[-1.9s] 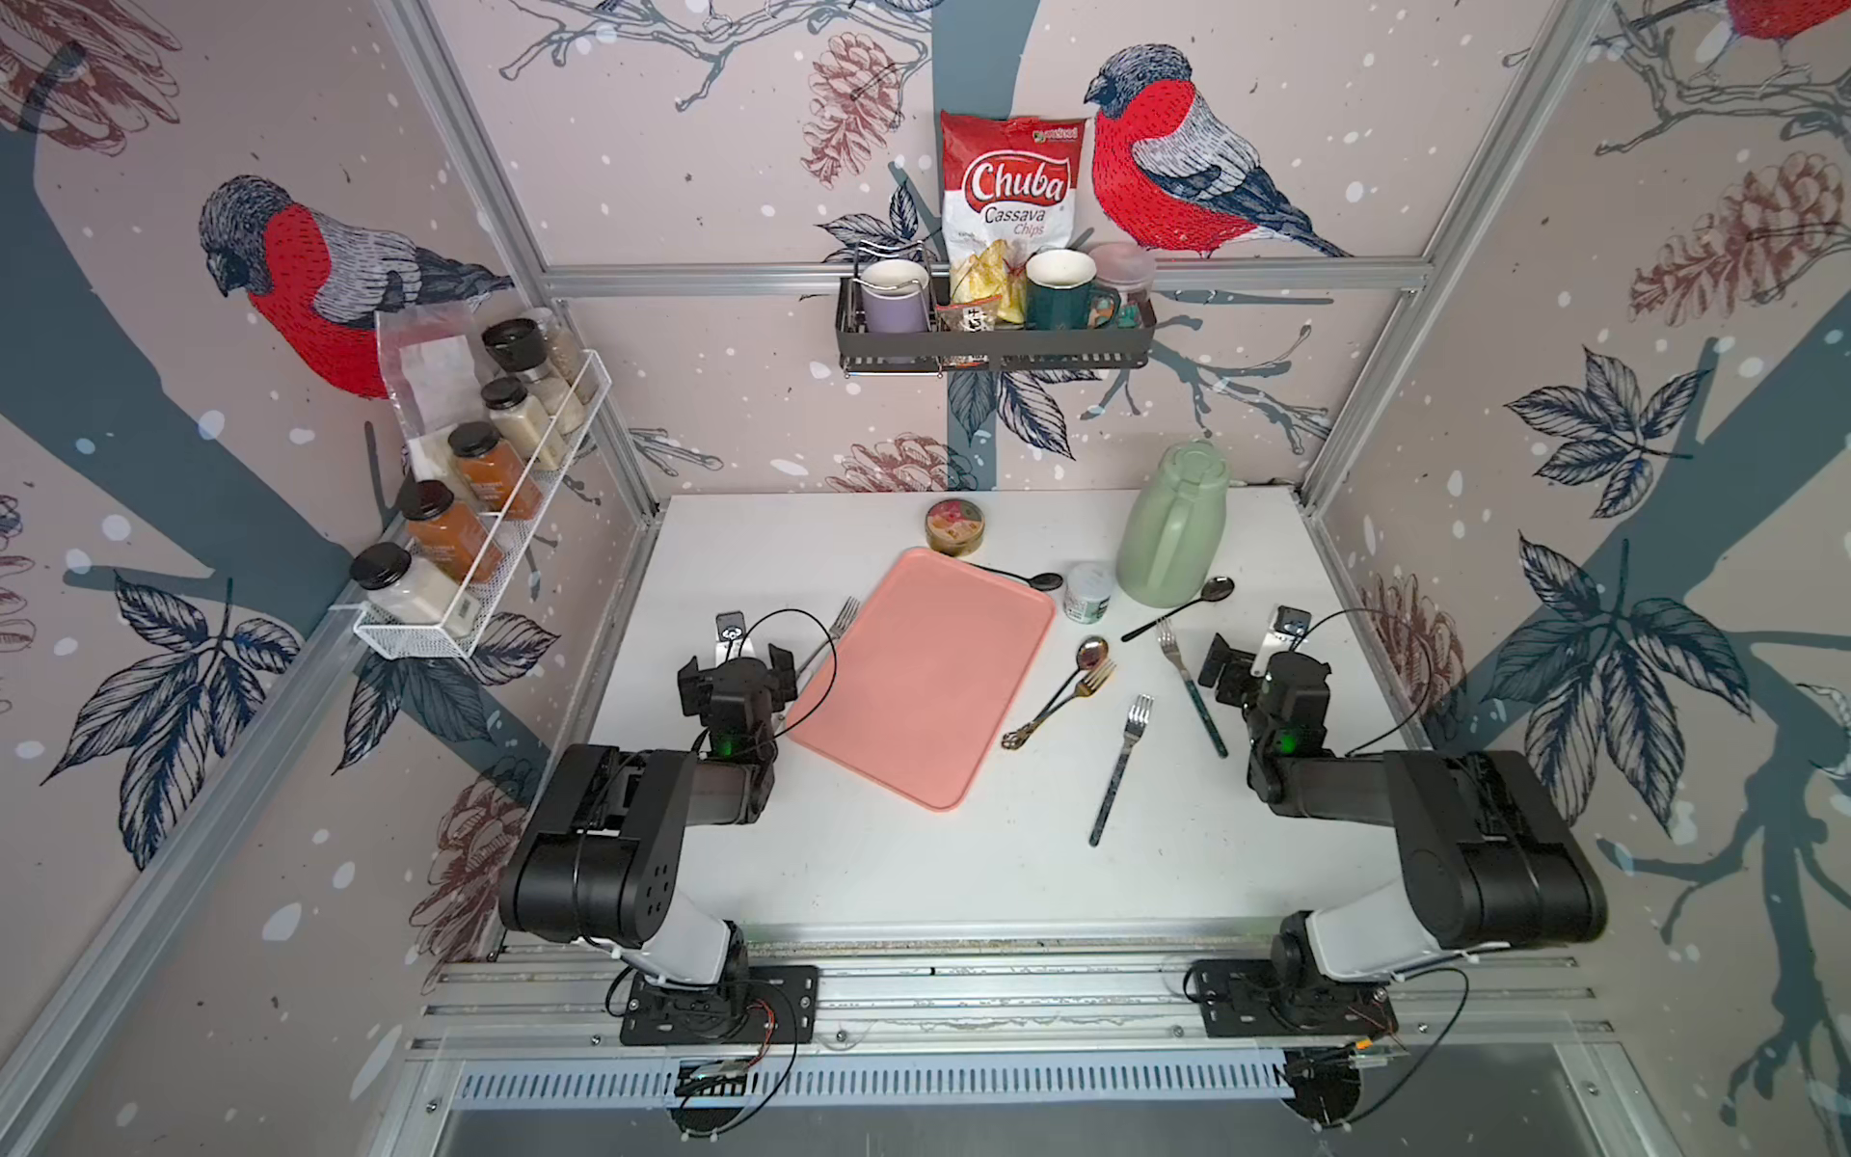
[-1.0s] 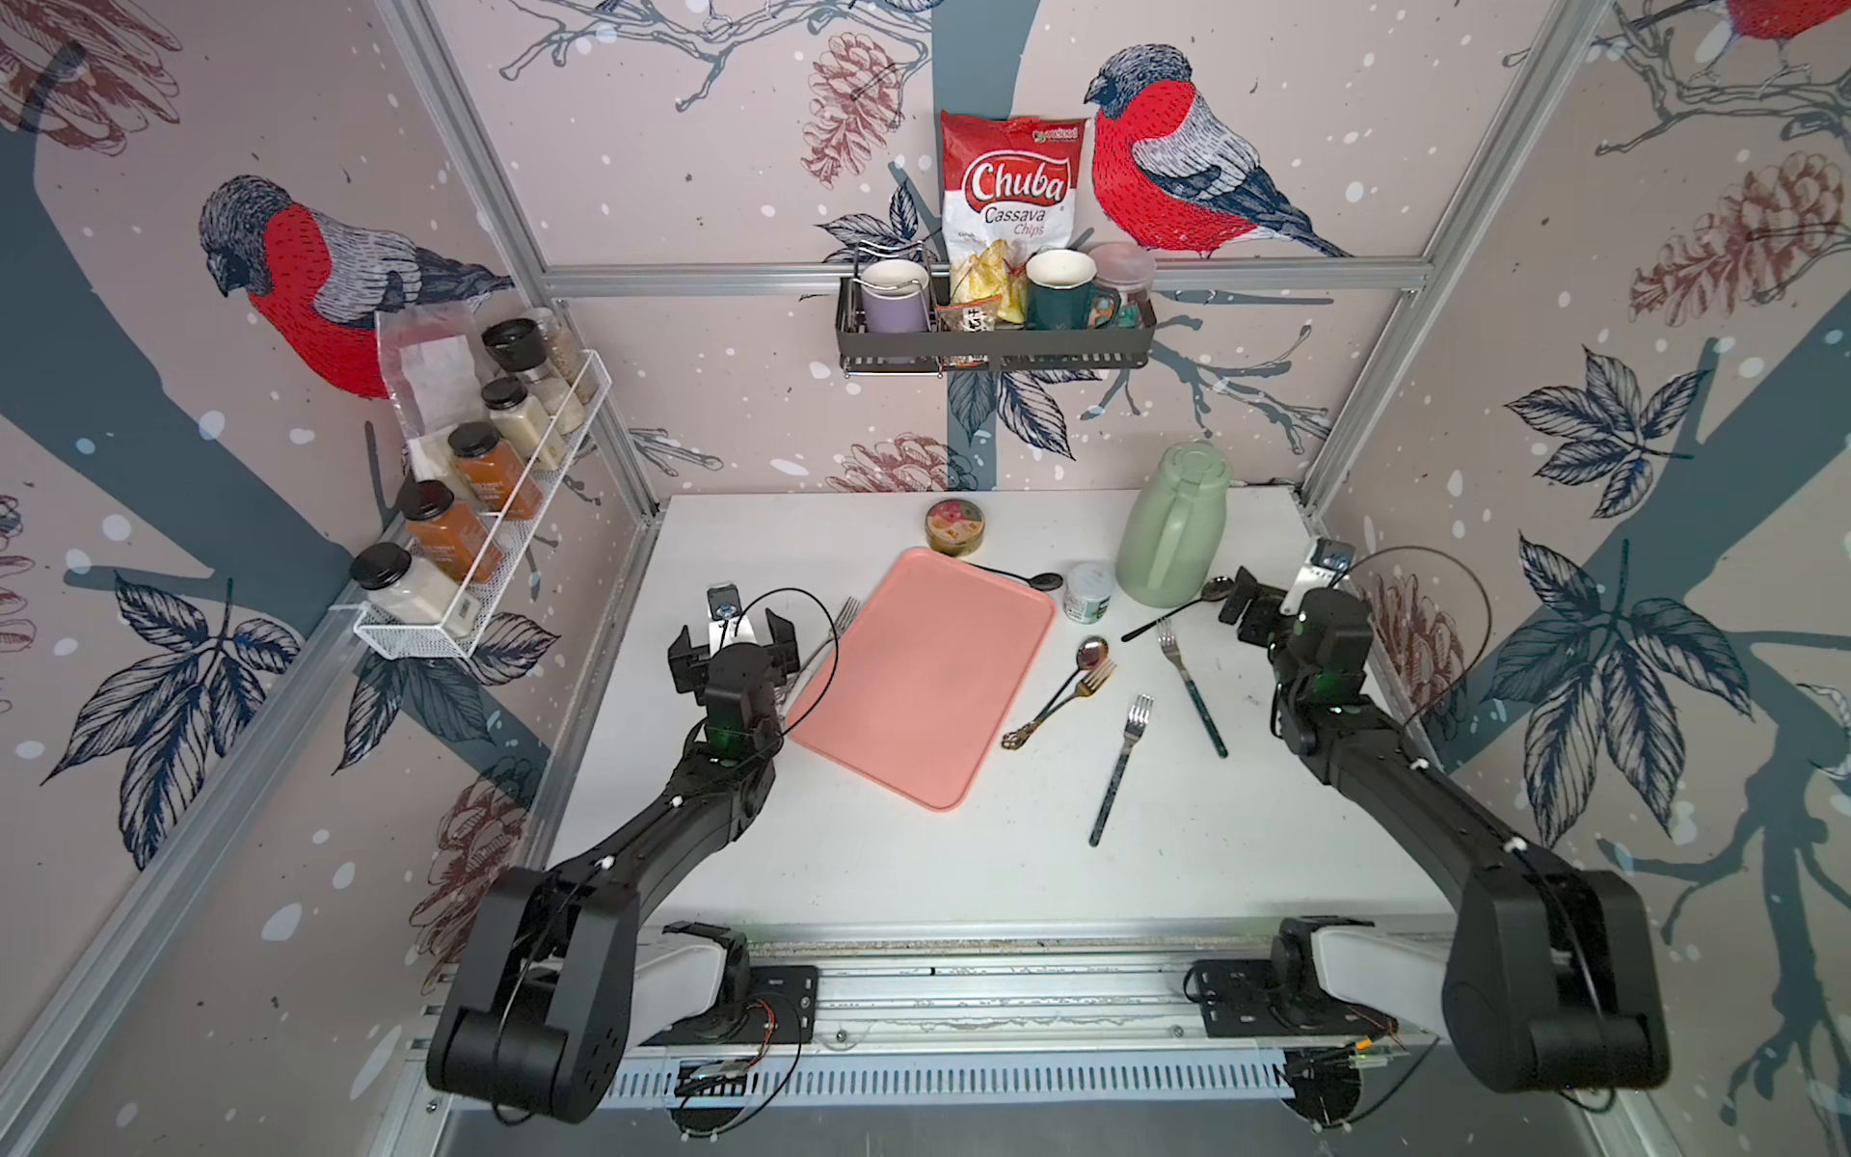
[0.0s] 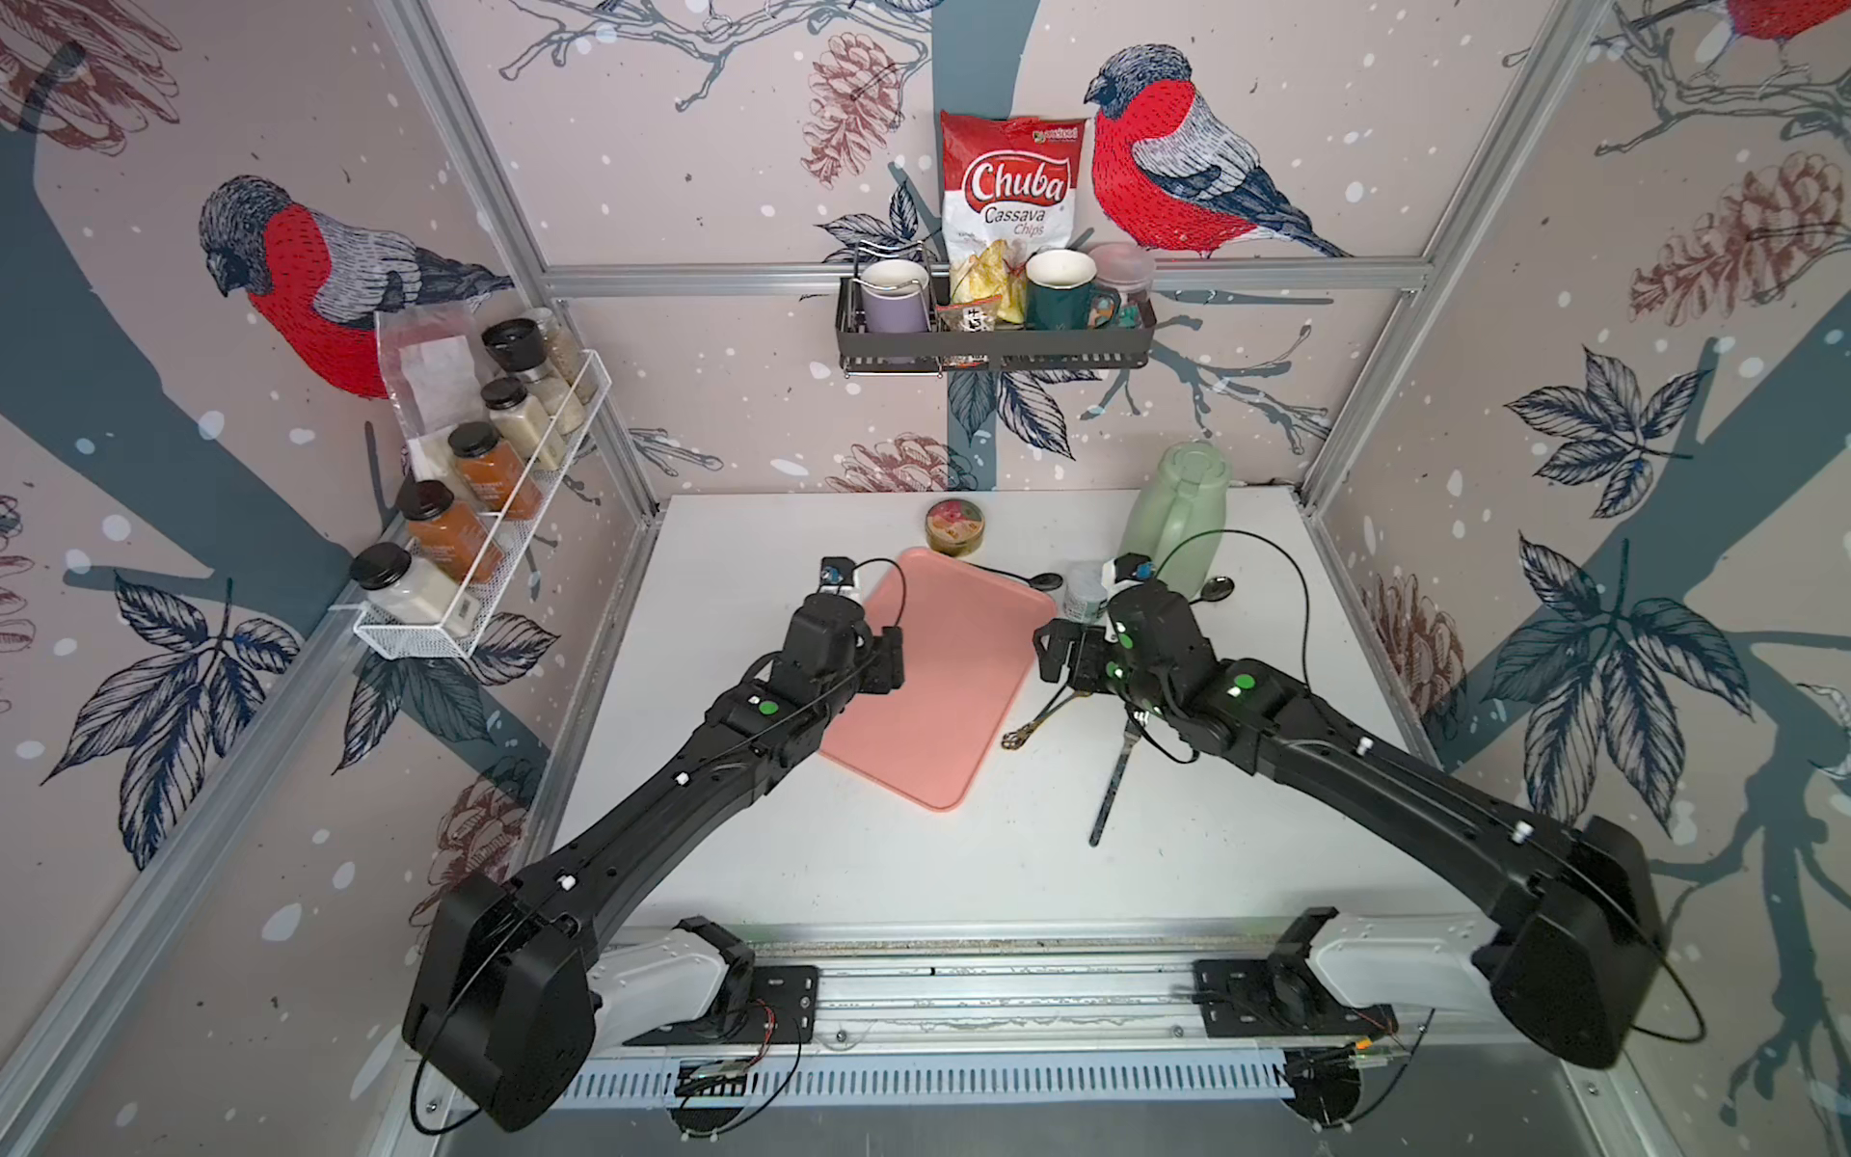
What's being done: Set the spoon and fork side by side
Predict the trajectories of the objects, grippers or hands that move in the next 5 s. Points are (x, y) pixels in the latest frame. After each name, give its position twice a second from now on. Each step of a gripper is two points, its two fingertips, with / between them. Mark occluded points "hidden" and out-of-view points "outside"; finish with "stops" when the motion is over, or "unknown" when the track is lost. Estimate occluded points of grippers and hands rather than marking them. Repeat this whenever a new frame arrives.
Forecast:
white-handled spoon: (761, 726) (761, 726) (760, 727) (758, 732) (761, 732) (814, 688) (940, 666) (986, 662) (1007, 661) (1028, 660) (1034, 661)
robot's left gripper: (845, 632)/(899, 633) (760, 688)/(773, 683) (754, 725)/(771, 719) (759, 741)/(776, 734) (762, 739)/(764, 739) (796, 690)/(797, 689) (964, 676)/(964, 676) (997, 689)/(998, 689) (977, 691)/(993, 697) (836, 731)/(881, 716) (819, 780)/(866, 762)
robot's right gripper: (1038, 635)/(1105, 645) (971, 645)/(1034, 647) (967, 650)/(1029, 650) (971, 649)/(1033, 649) (973, 648)/(1035, 649) (993, 636)/(1036, 645) (988, 640)/(1011, 639) (988, 652)/(1004, 645) (1004, 646)/(1008, 644) (1032, 638)/(1036, 637) (1035, 641)/(1040, 640)

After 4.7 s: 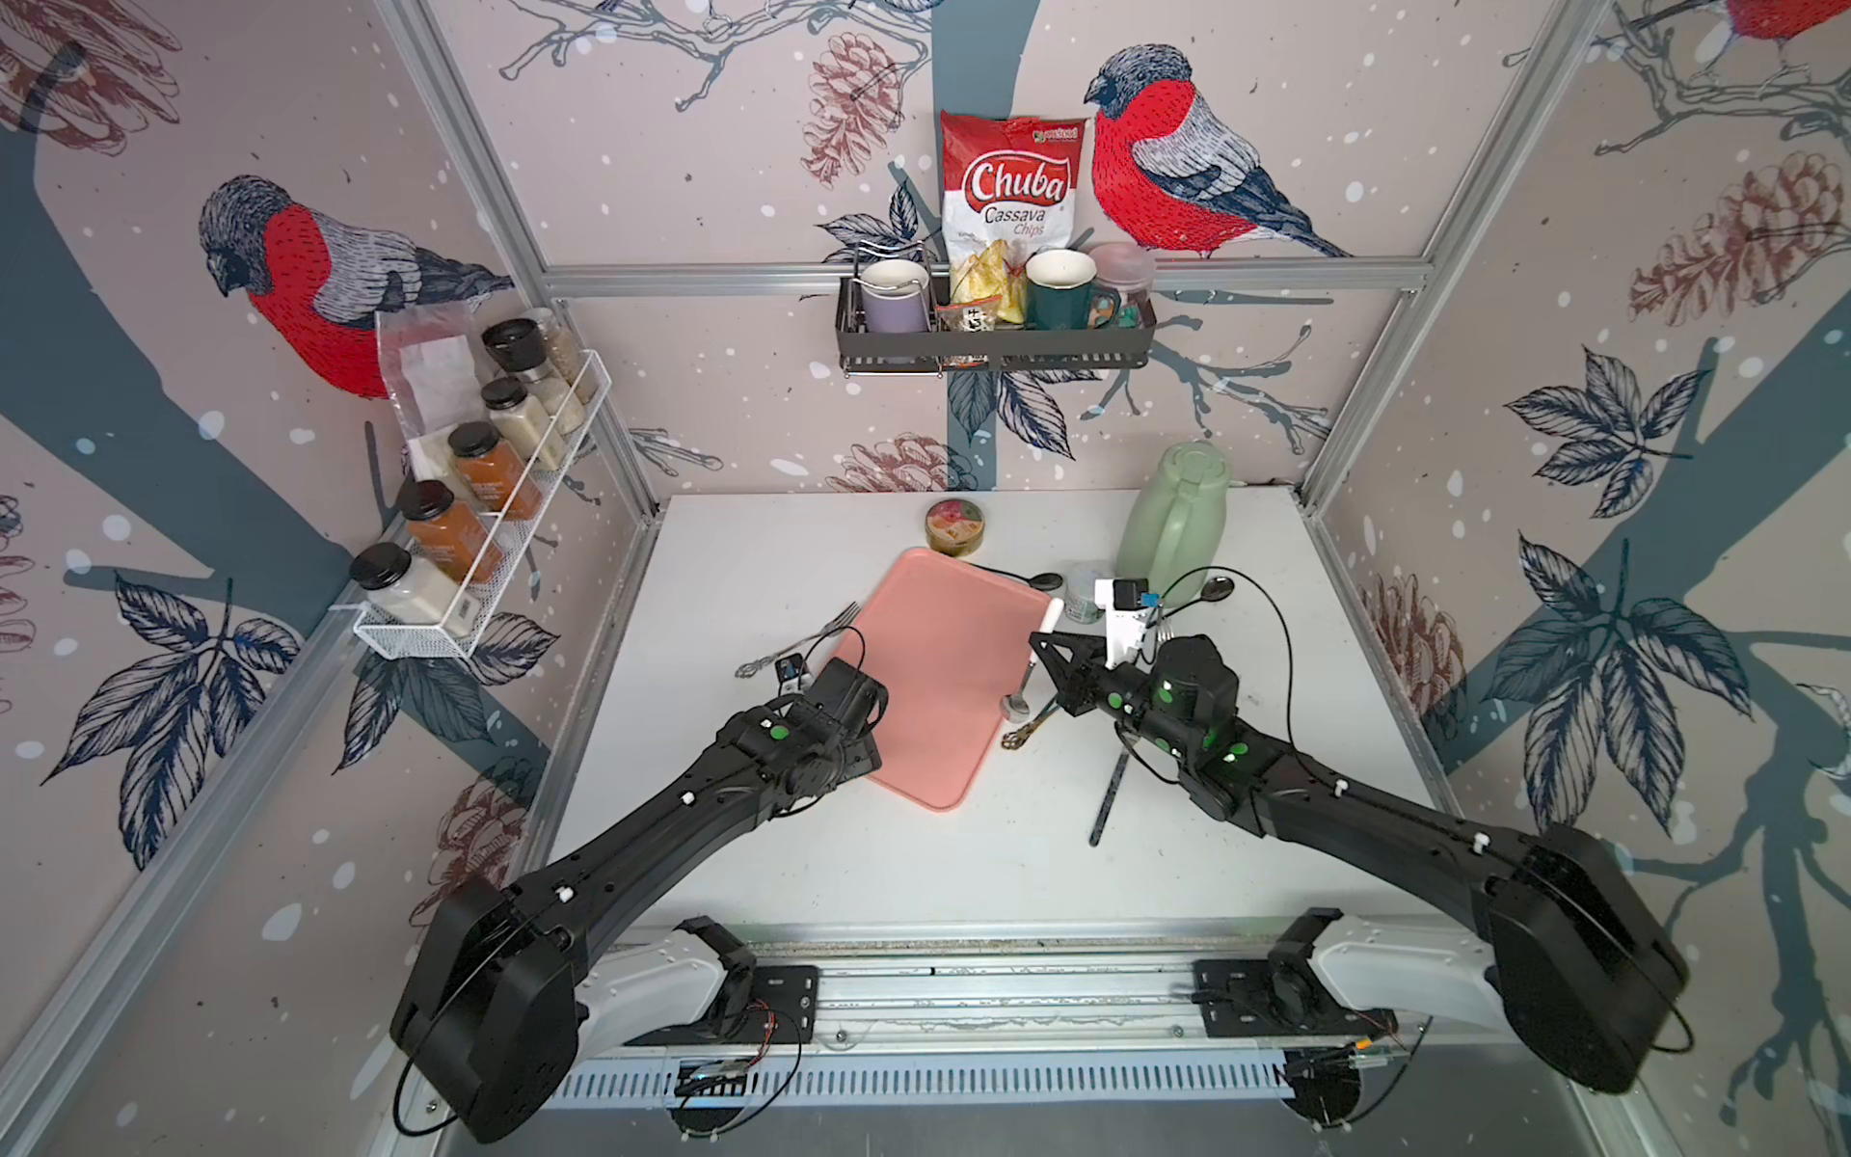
pink tray: (923, 677) (923, 677) (947, 691) (942, 711) (931, 722) (933, 723) (940, 726) (953, 733) stops
ornate gold spoon: (1059, 703) (1059, 703) (1085, 732) (1098, 743) (1099, 743) (1099, 743) (1106, 751) (1122, 768) stops
copper spoon: (1061, 686) (1061, 686) (1086, 710) (1096, 720) (1096, 720) (1096, 720) (1103, 728) (1118, 744) stops
robot's left gripper: (806, 765)/(860, 745) (833, 780)/(873, 765) (849, 767)/(859, 762) (805, 777)/(817, 773) (801, 764)/(824, 762) (790, 794)/(815, 784) (808, 768)/(813, 765) (811, 744)/(818, 742) (819, 724)/(823, 723) (823, 706)/(826, 706) (816, 666)/(849, 664)

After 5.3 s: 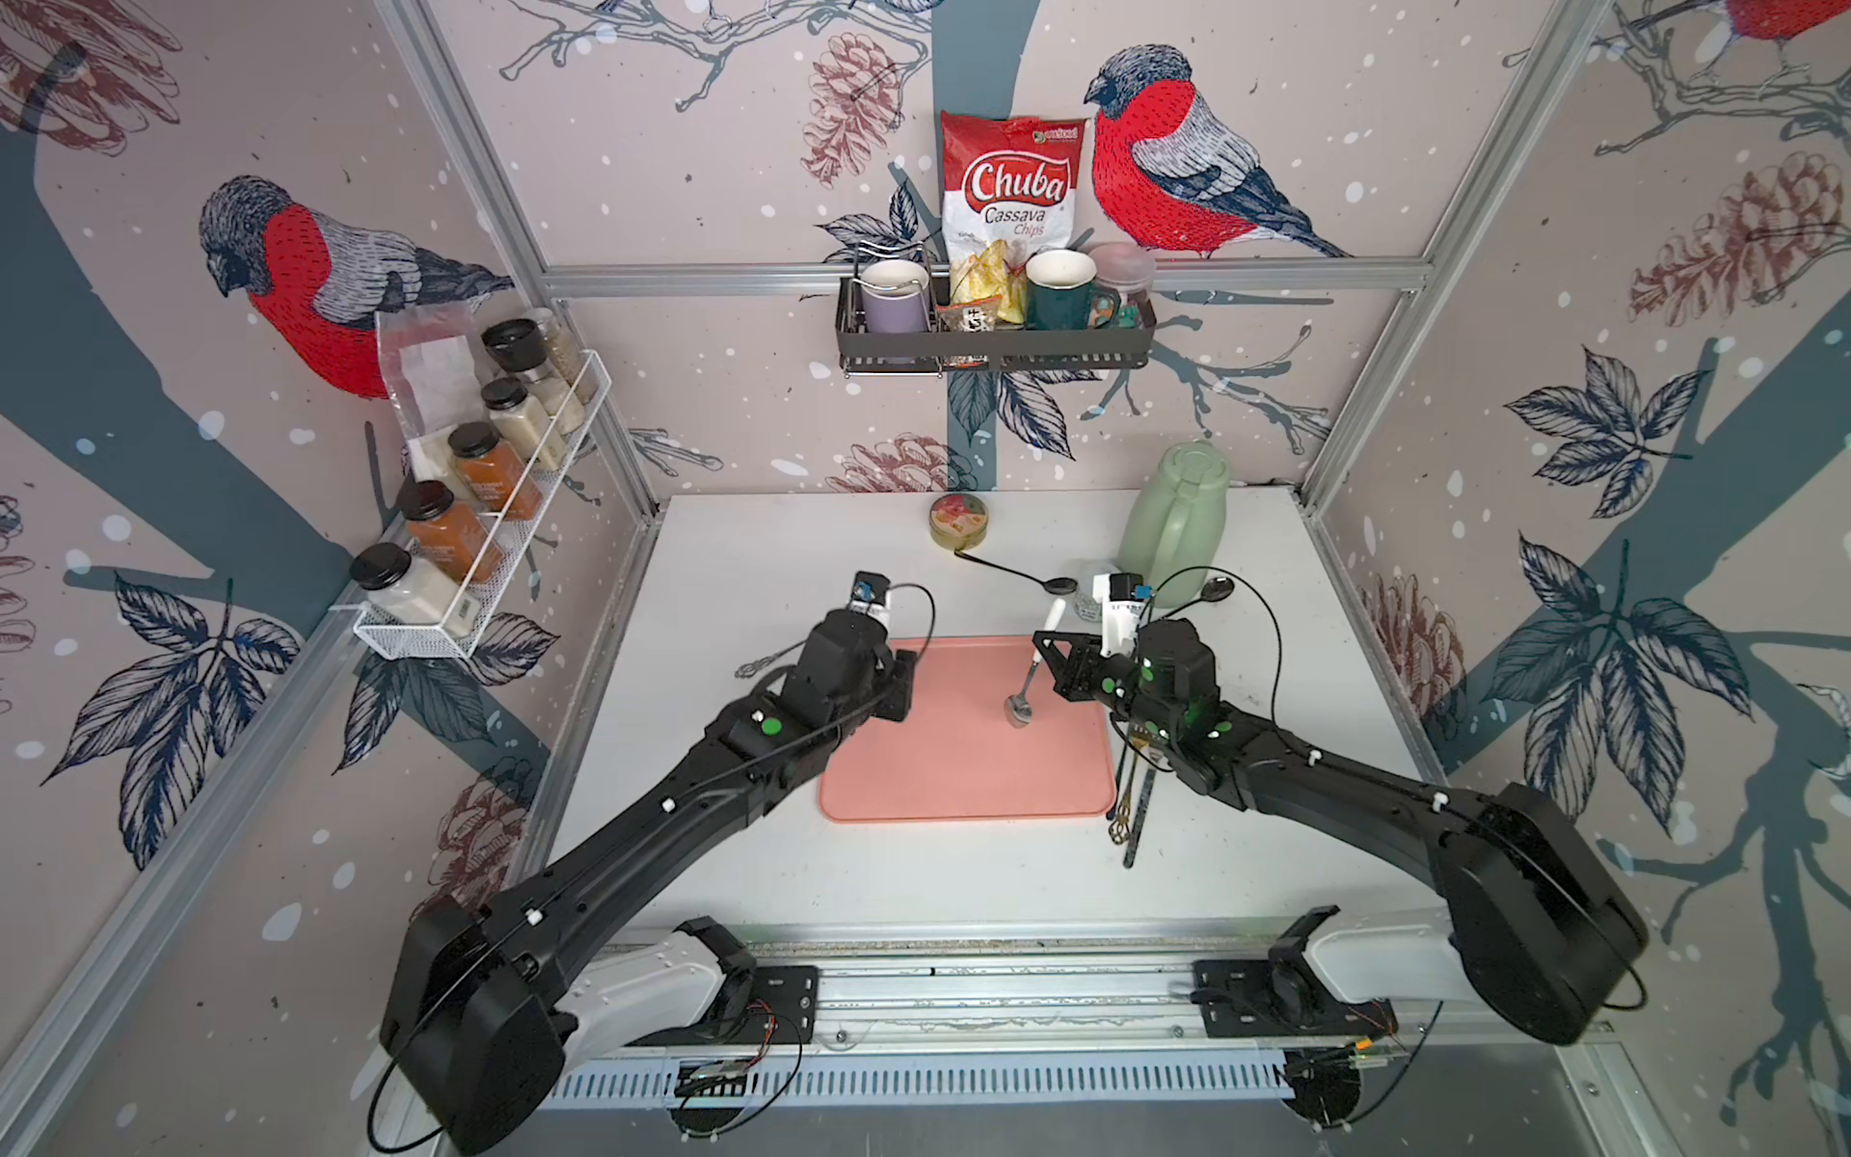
white-handled spoon: (1038, 659) (1038, 659) (1041, 659) (1043, 656) (962, 673) (826, 705) (787, 732) stops
dark-handled fork: (1142, 790) (1142, 790) (1142, 790) (1142, 790) (1142, 790) (1142, 790) (1142, 790) (1142, 790) (1148, 785) (1158, 777) (1081, 749)
robot's left gripper: (876, 649)/(915, 657) (985, 684)/(1014, 701) (1032, 679)/(1047, 689) (1047, 679)/(1050, 681) (999, 644)/(1002, 645) (812, 701)/(816, 701) (783, 744)/(786, 743) (788, 740)/(794, 738) (781, 713)/(801, 706) (798, 675)/(818, 670) (794, 679)/(814, 673)
robot's right gripper: (1037, 637)/(1041, 637) (1037, 637)/(1042, 637) (1041, 635)/(1045, 636) (1053, 637)/(1058, 638) (1078, 607)/(1108, 620) (1136, 737)/(1170, 752) (1148, 787)/(1178, 800) (1137, 790)/(1165, 803) (1141, 793)/(1153, 799) (1154, 790)/(1160, 792) (1134, 723)/(1140, 725)

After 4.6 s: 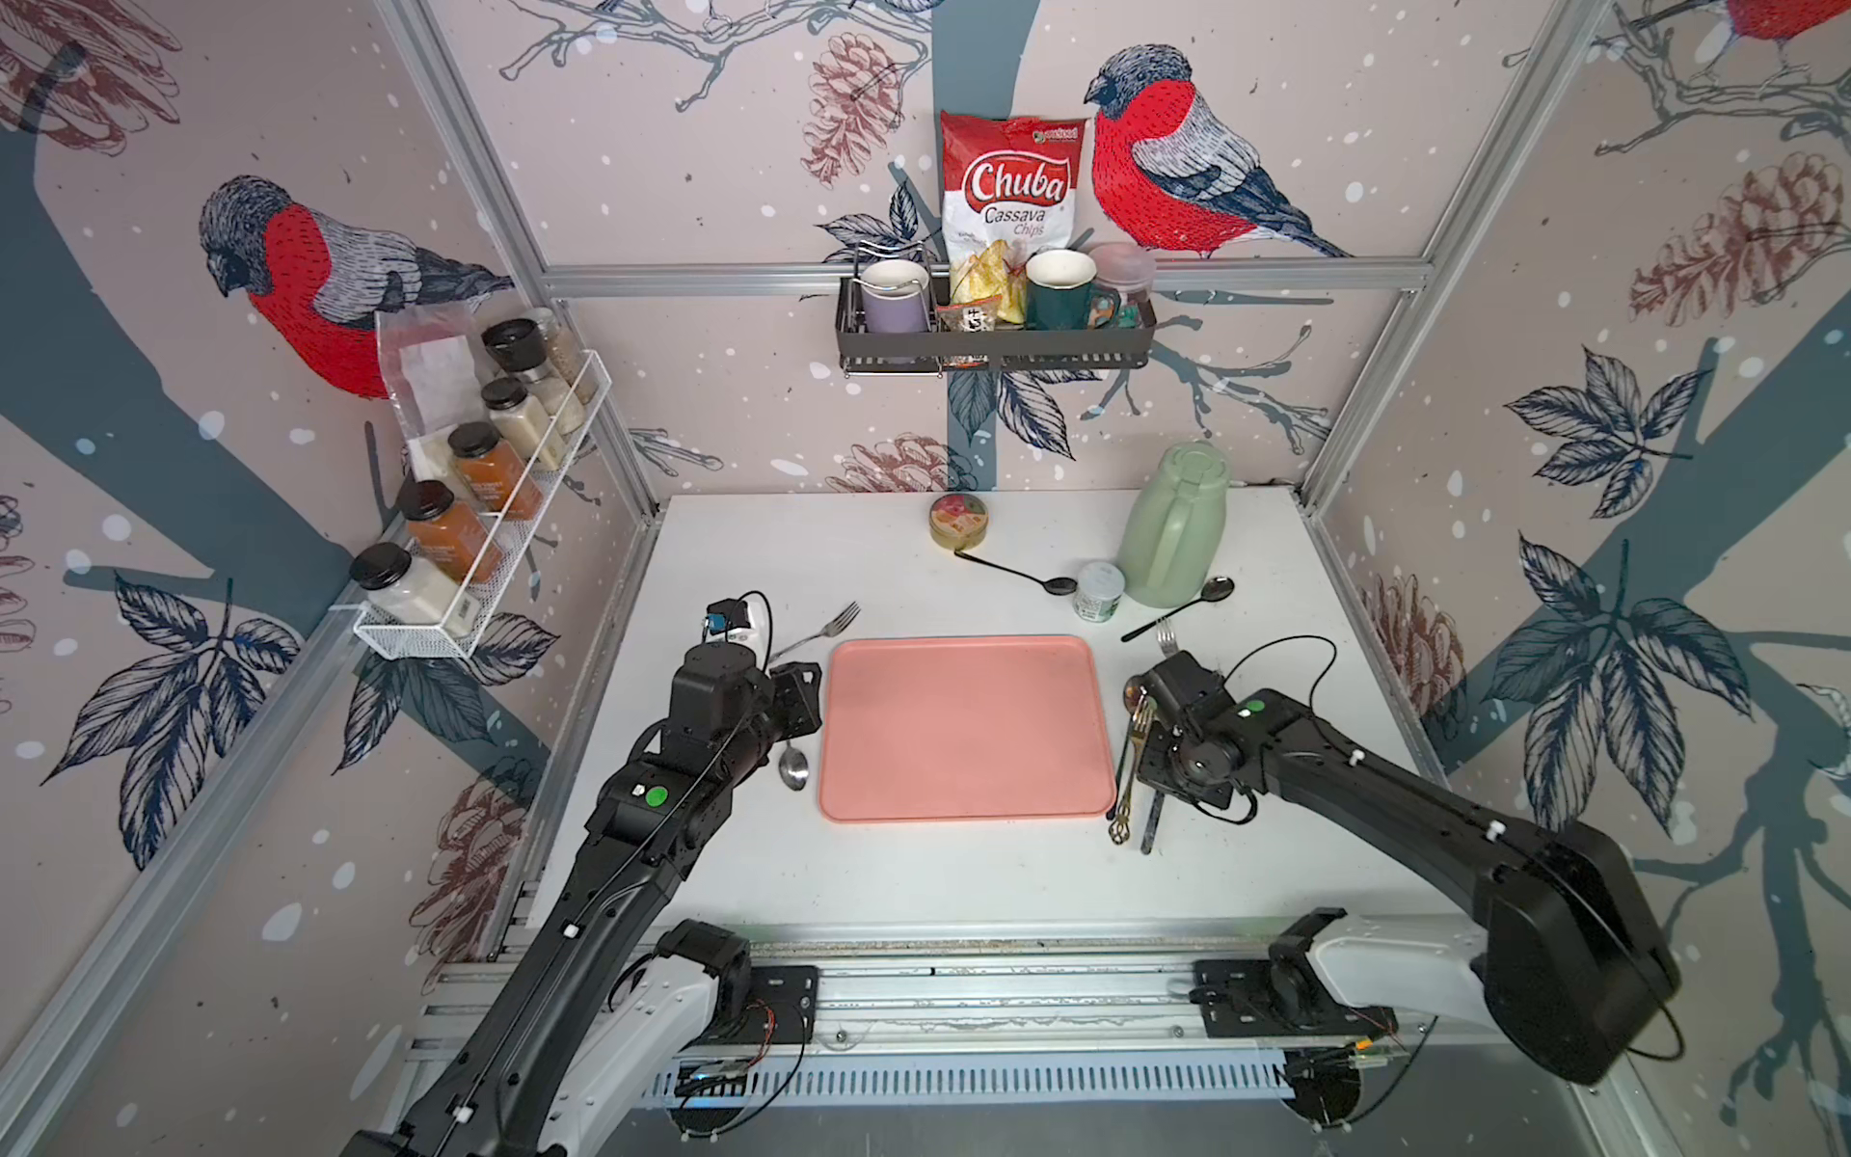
dark-handled fork: (1160, 775) (1061, 743) (962, 710) (897, 708) (872, 715) (871, 714) (873, 714) (857, 721) stops
robot's left gripper: (797, 673)/(818, 667) (797, 685)/(816, 679) (751, 709)/(780, 697) (744, 719)/(772, 706) (763, 734)/(789, 724) (836, 744)/(860, 741) (866, 740)/(882, 740) (854, 748)/(863, 748) (844, 762)/(852, 761) (805, 720)/(843, 717) (769, 716)/(802, 706)
robot's right gripper: (1160, 775)/(1166, 777) (1110, 715)/(1117, 716) (954, 690)/(960, 690) (879, 711)/(885, 711) (853, 716)/(877, 718) (949, 664)/(983, 671) (1011, 669)/(1043, 677) (1009, 667)/(1040, 675) (1015, 669)/(1047, 678) stops

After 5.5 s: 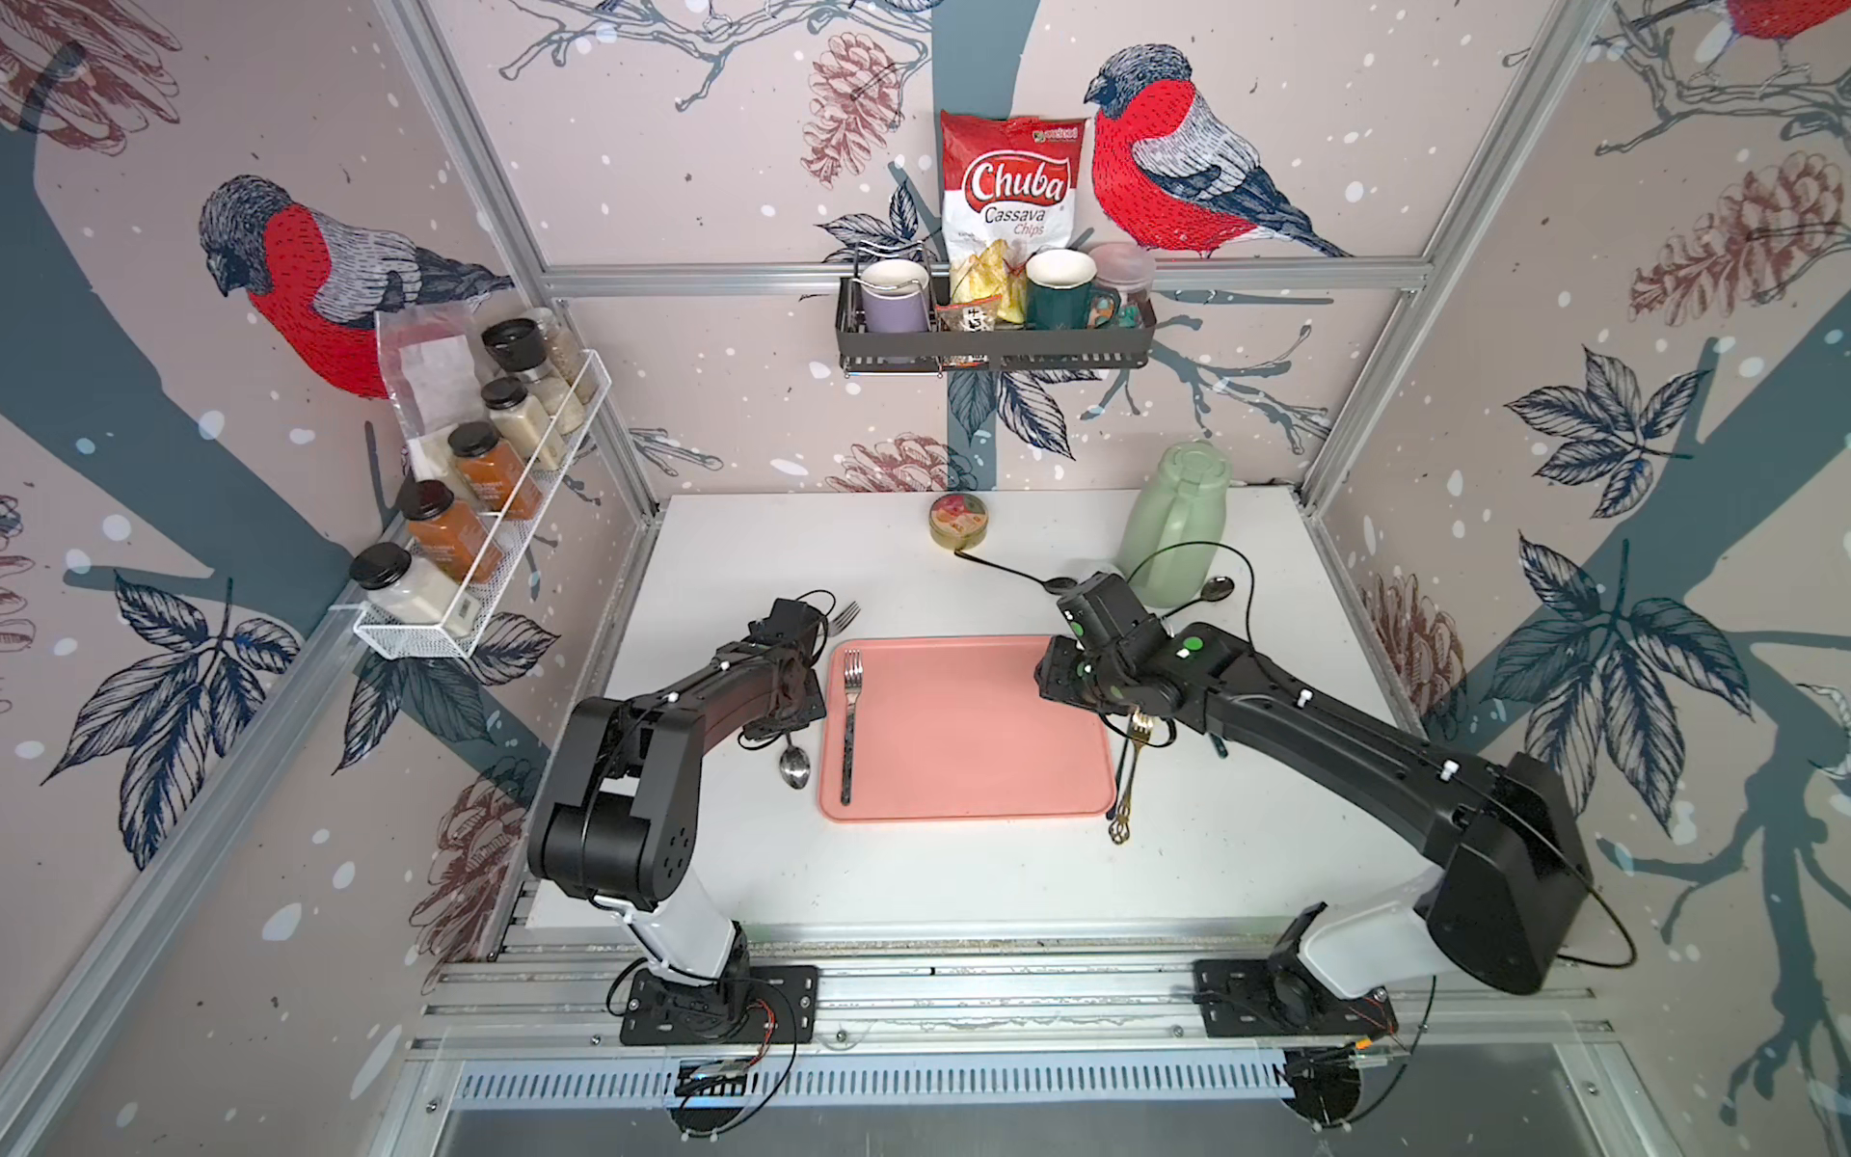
white-handled spoon: (790, 732) (801, 697) (912, 658) (961, 666) (984, 683) (986, 681) (956, 679) (907, 711) (913, 733) stops
robot's left gripper: (781, 718)/(789, 715) (798, 681)/(804, 679) (925, 642)/(930, 641) (958, 647)/(961, 648) (996, 678)/(998, 681) (983, 667)/(996, 689) (771, 662)/(828, 651) (744, 684)/(804, 671) (759, 705)/(817, 694) (772, 714)/(828, 703) (779, 714)/(834, 705)
robot's right gripper: (1037, 673)/(1064, 680) (1026, 674)/(1046, 681) (979, 678)/(995, 682) (991, 677)/(1005, 671) (985, 661)/(1000, 653) (989, 642)/(992, 641) (953, 622)/(959, 623) (907, 676)/(912, 677) (903, 707)/(919, 708) (911, 698)/(931, 700) (903, 712)/(925, 712)

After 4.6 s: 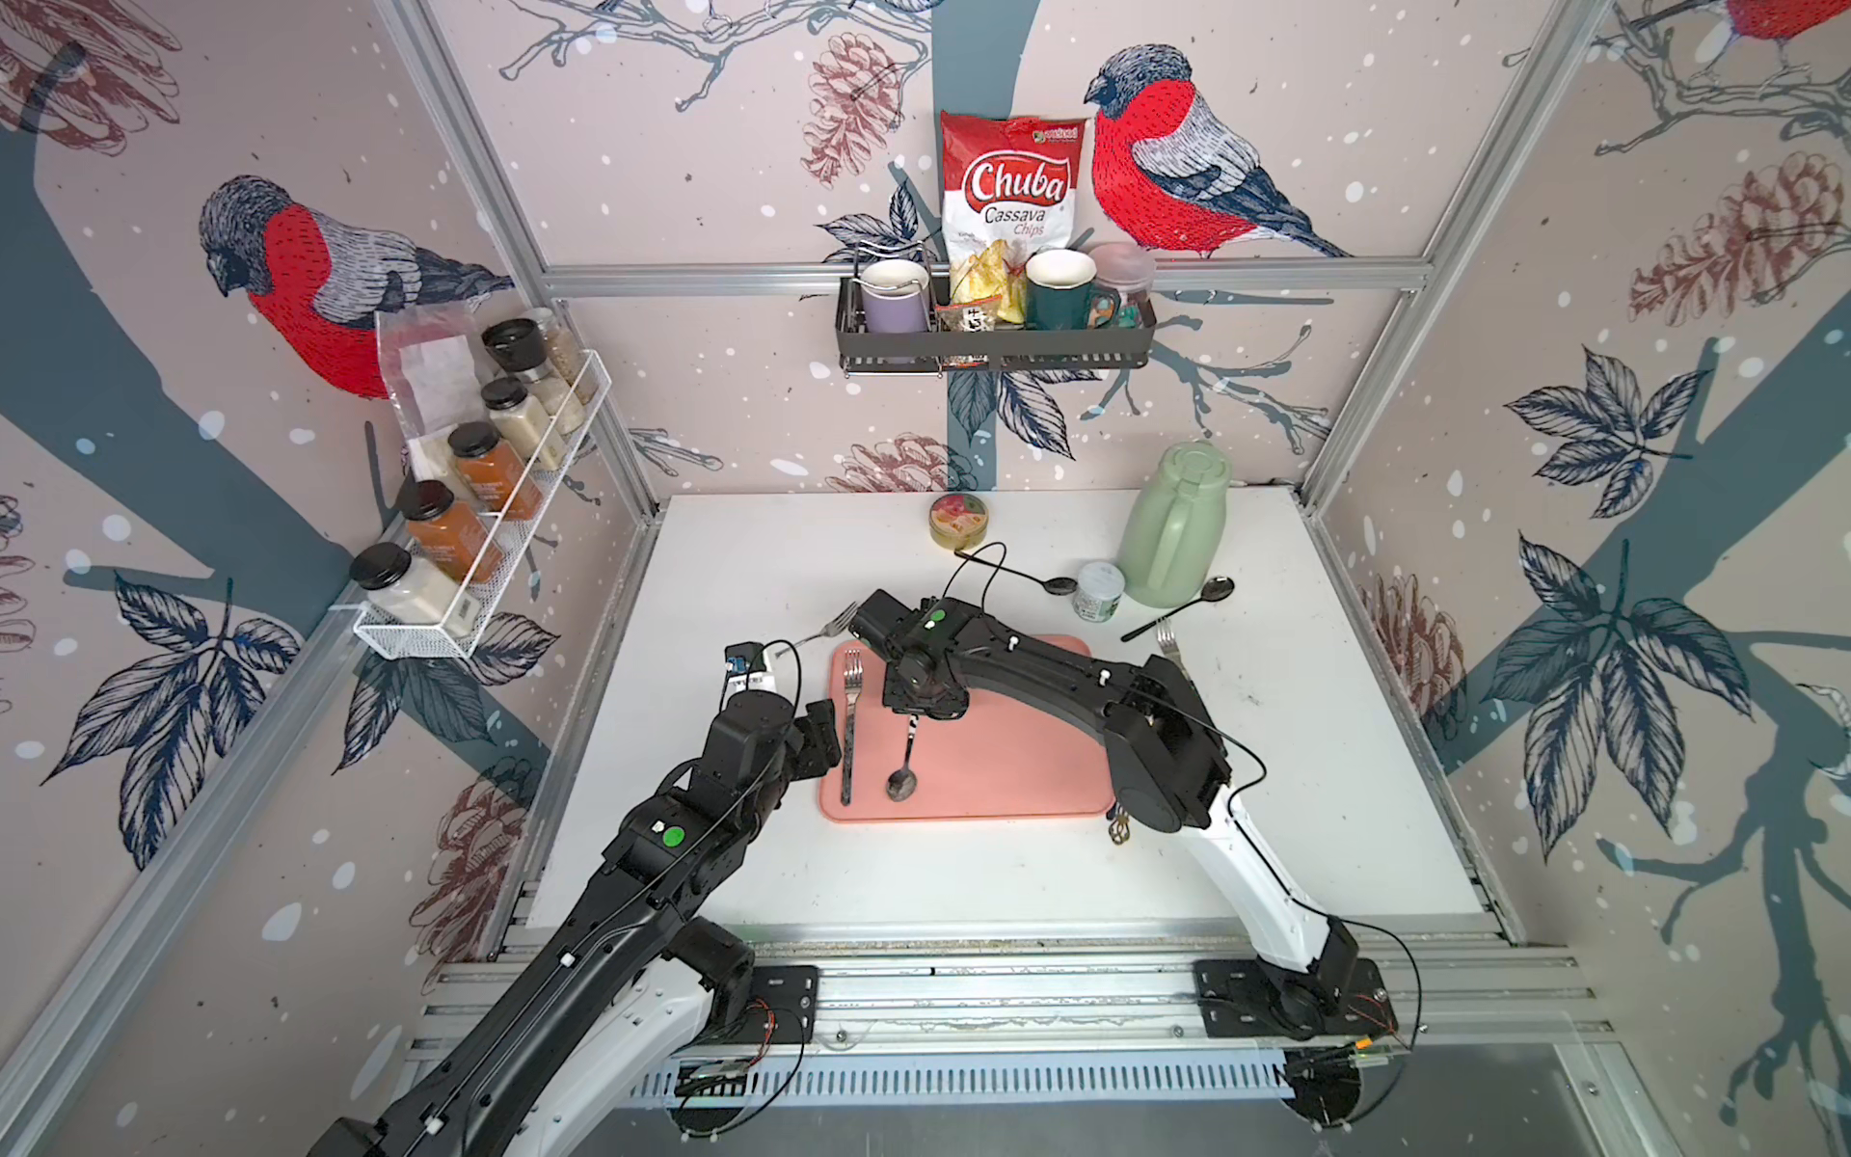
white-handled spoon: (908, 740) (923, 736) (951, 723) (990, 760) (1020, 790) (1048, 817) (1064, 821) (1074, 812) (1084, 802) (1022, 771) (913, 726)
robot's left gripper: (774, 713)/(830, 703) (782, 714)/(836, 705) (849, 730)/(894, 729) (879, 684)/(916, 691) (918, 694)/(948, 712) (968, 767)/(995, 804) (1000, 776)/(1020, 776) (1015, 808)/(1031, 808) (1032, 804)/(1034, 803) (993, 763)/(996, 762) (876, 740)/(881, 737)
robot's right gripper: (907, 701)/(930, 703) (913, 712)/(922, 712) (959, 700)/(965, 700) (961, 715)/(967, 712) (1025, 807)/(1026, 799) (1026, 823)/(1026, 813) (1028, 818)/(1028, 810) (1037, 812)/(1037, 804) (1042, 822)/(1044, 795) (1064, 767)/(1097, 711) (1041, 661)/(1085, 656)

